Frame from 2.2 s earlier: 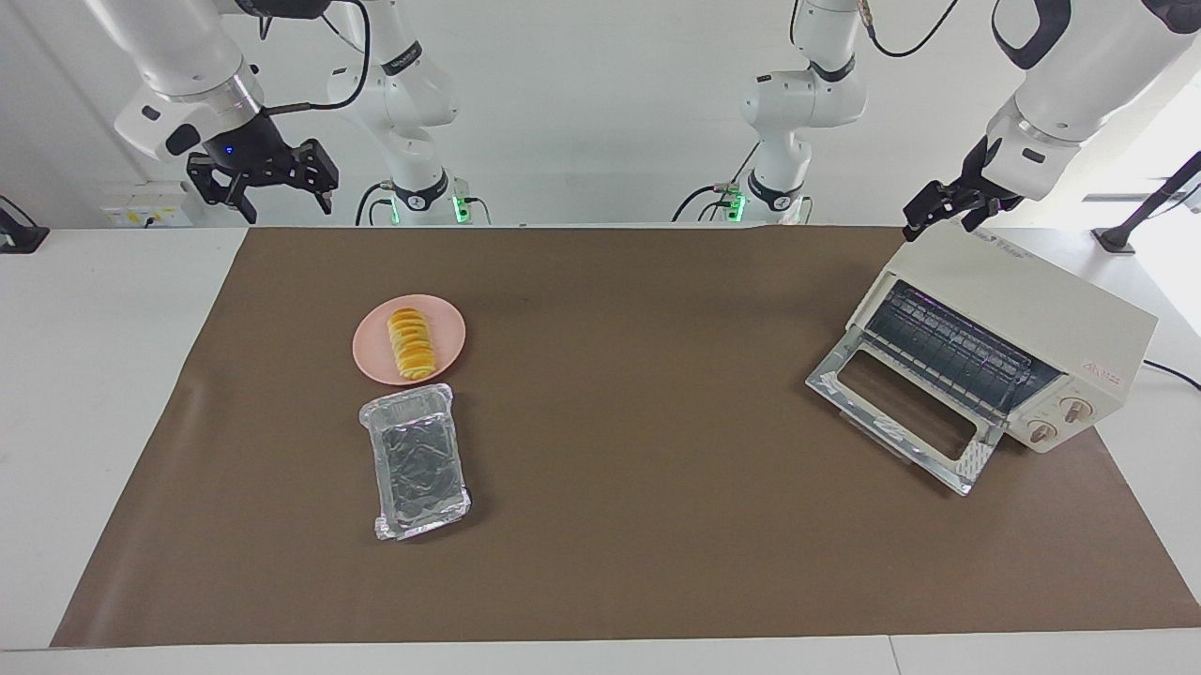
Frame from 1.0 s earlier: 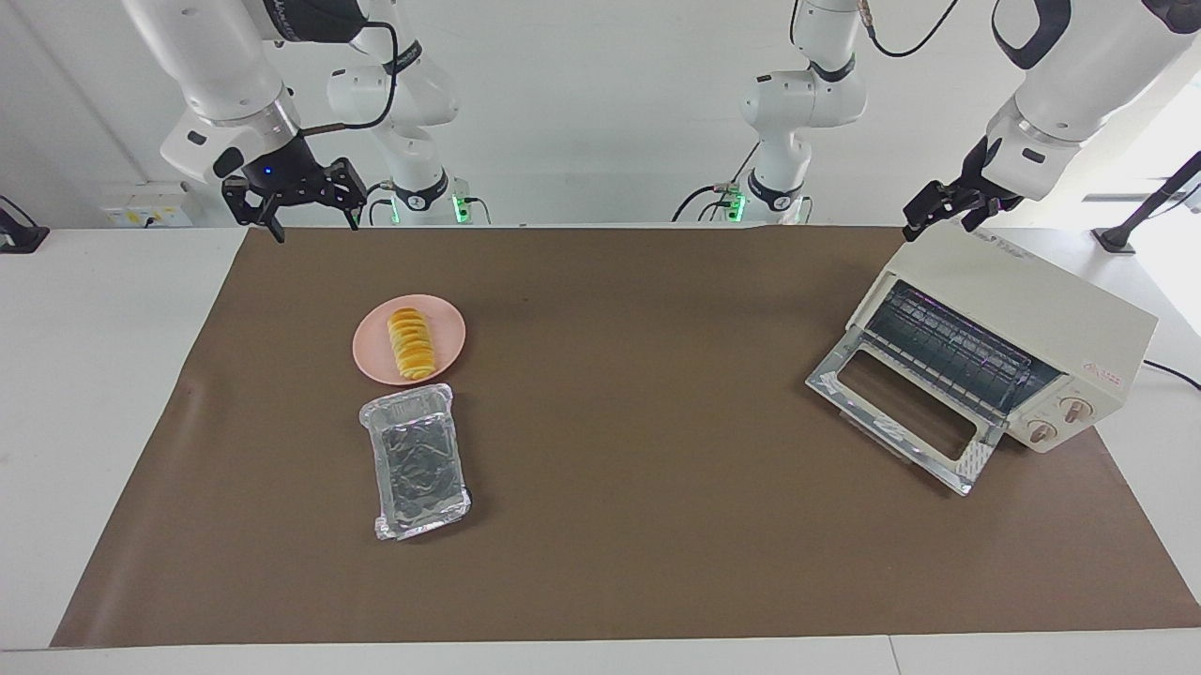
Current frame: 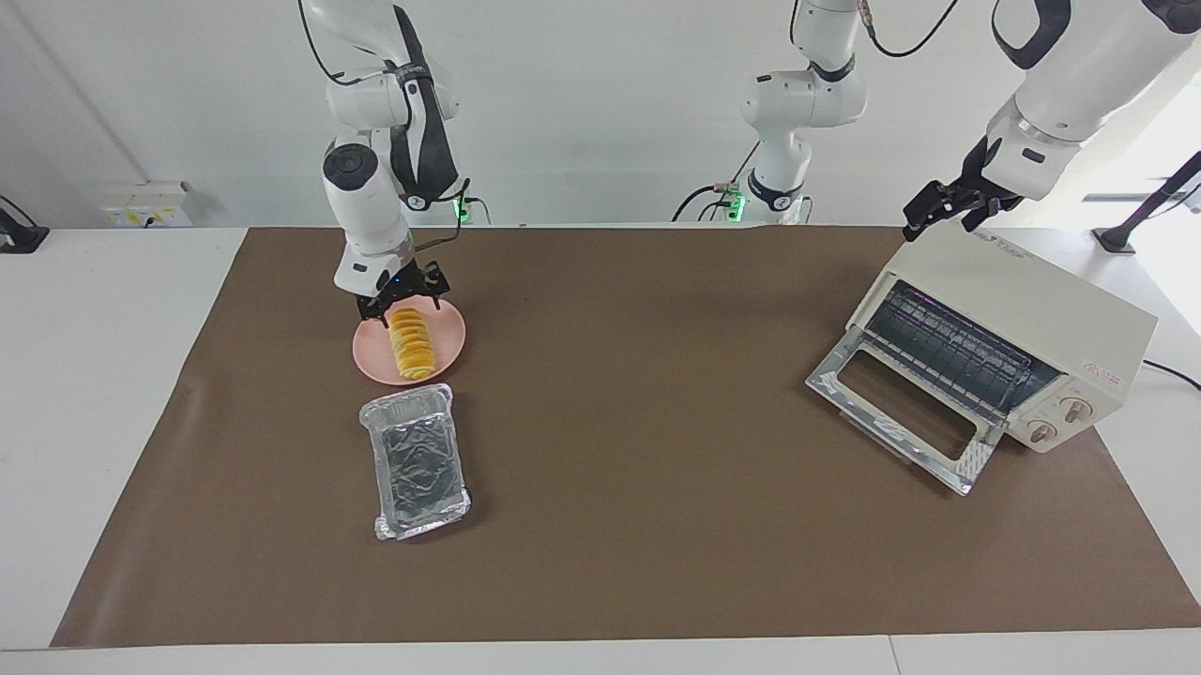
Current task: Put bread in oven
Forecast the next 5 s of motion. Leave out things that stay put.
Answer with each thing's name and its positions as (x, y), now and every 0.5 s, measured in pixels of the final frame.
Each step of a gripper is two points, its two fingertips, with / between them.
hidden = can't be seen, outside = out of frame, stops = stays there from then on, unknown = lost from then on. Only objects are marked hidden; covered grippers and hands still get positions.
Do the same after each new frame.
yellow ridged bread loaf: (411, 343) (411, 343) (411, 344) (409, 346) (397, 345) (384, 352) (415, 463) (421, 480) stops
robot's right gripper: (387, 325)/(434, 309) (378, 340)/(424, 323) (393, 339)/(416, 331) (399, 335)/(406, 332) (377, 309)/(384, 306) (381, 347)/(388, 344) (403, 440)/(410, 437) (412, 461)/(419, 458) (384, 442)/(425, 428) (327, 471)/(388, 450) (347, 493)/(387, 479)

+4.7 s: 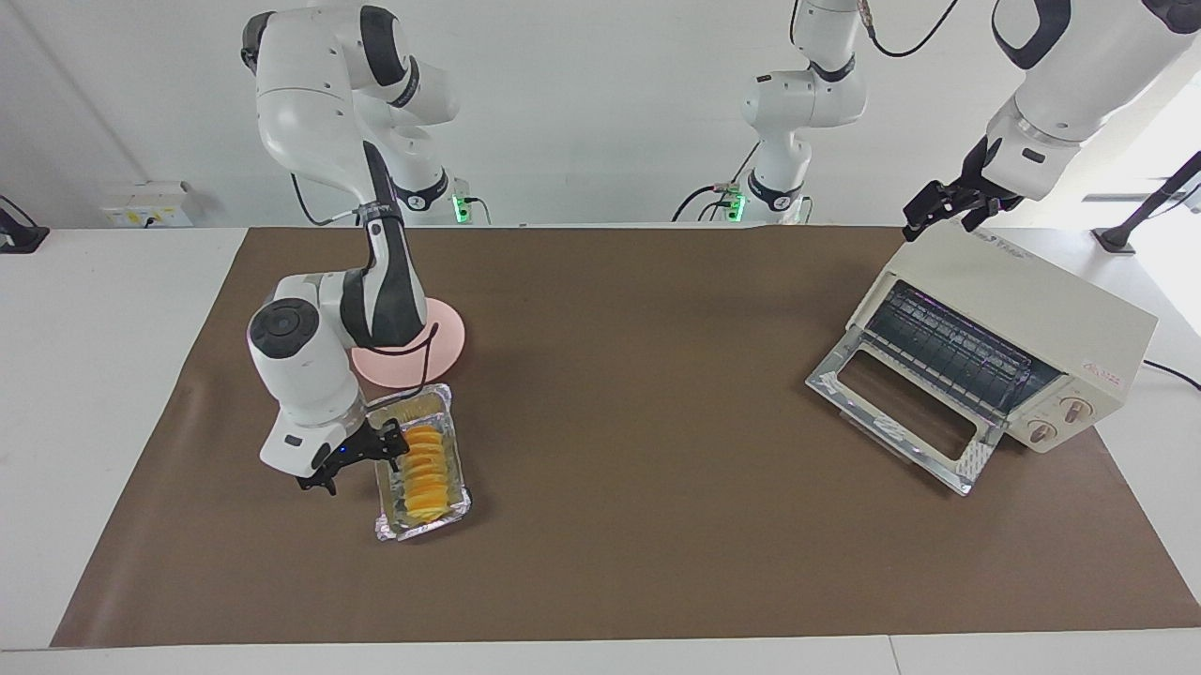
yellow ridged bread loaf: (424, 472) (420, 471) (422, 445) (486, 358) (622, 365) (645, 393) (642, 405) stops
aluminium foil tray: (417, 461) (413, 462) (420, 434) (486, 347) (622, 352) (647, 379) (642, 390) stops
robot's right gripper: (332, 489)/(390, 468) (356, 491)/(379, 483) (375, 455)/(376, 454) (468, 351)/(470, 350) (585, 357)/(586, 357) (605, 399)/(607, 399) (551, 355)/(594, 360) (372, 302)/(437, 298) (273, 270)/(342, 262) (278, 247)/(346, 240) (277, 247)/(344, 241)

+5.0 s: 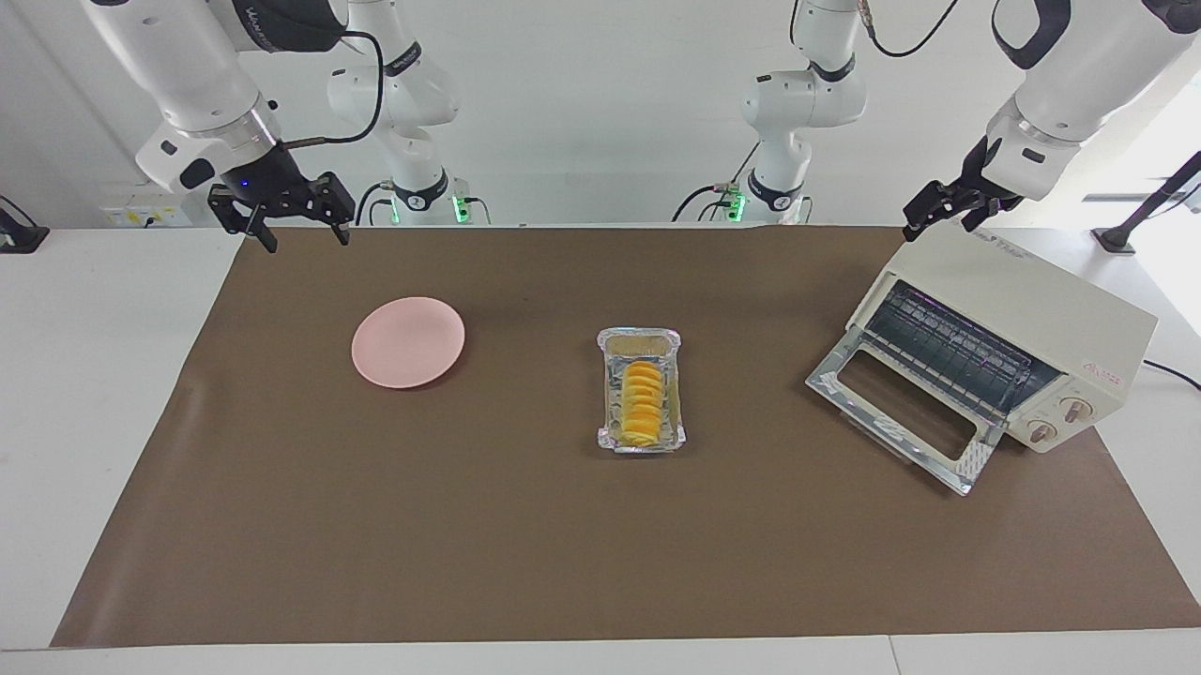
robot's left gripper: (912, 236)/(967, 226) (912, 236)/(967, 226) (912, 236)/(967, 226) (912, 236)/(967, 226) (912, 236)/(967, 226) (909, 236)/(964, 227) (790, 299)/(852, 296) (639, 378)/(695, 376) (578, 363)/(628, 361) (585, 377)/(614, 375) (606, 390)/(620, 388)

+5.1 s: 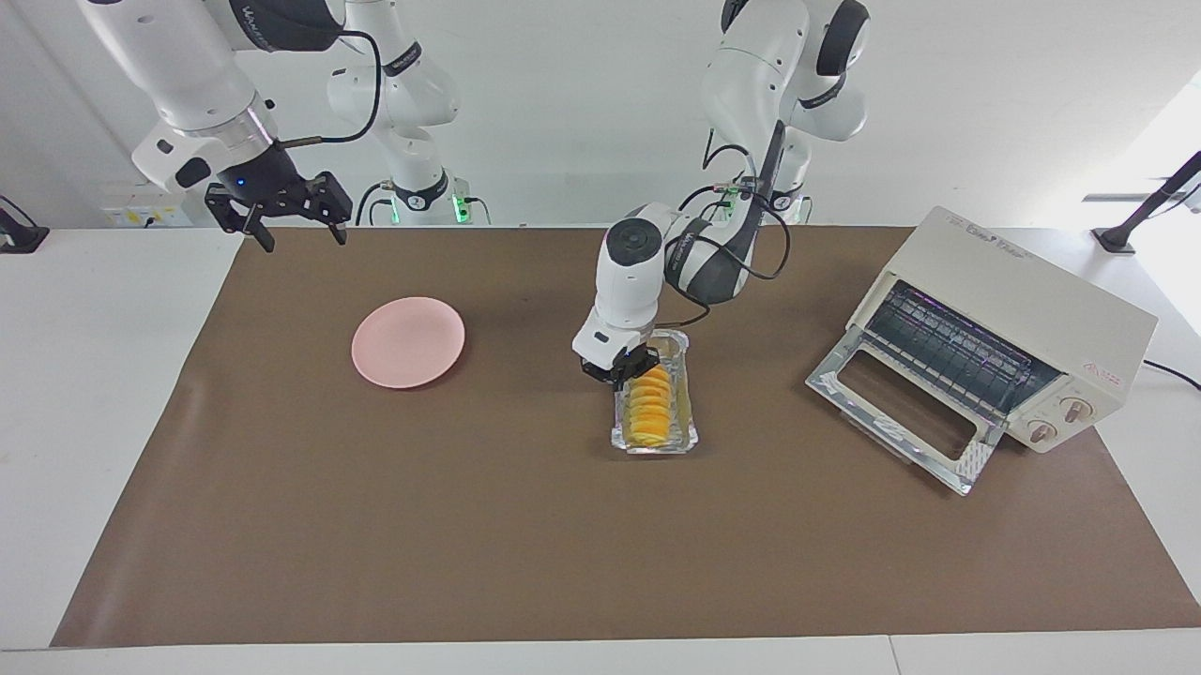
yellow ridged bread loaf: (649, 405) (716, 405) (893, 391) (936, 371) (946, 366) (959, 365) stops
aluminium foil tray: (651, 392) (717, 395) (887, 378) (938, 363) (946, 358) (956, 357) stops
robot's left gripper: (615, 391)/(618, 391) (666, 397)/(667, 397) (849, 401)/(850, 400) (911, 389)/(911, 389) (921, 378)/(921, 377) (928, 366)/(928, 366) (941, 372)/(945, 368) (939, 396)/(968, 365) (936, 411)/(975, 381) (917, 389)/(967, 363) (976, 268)/(1035, 249)

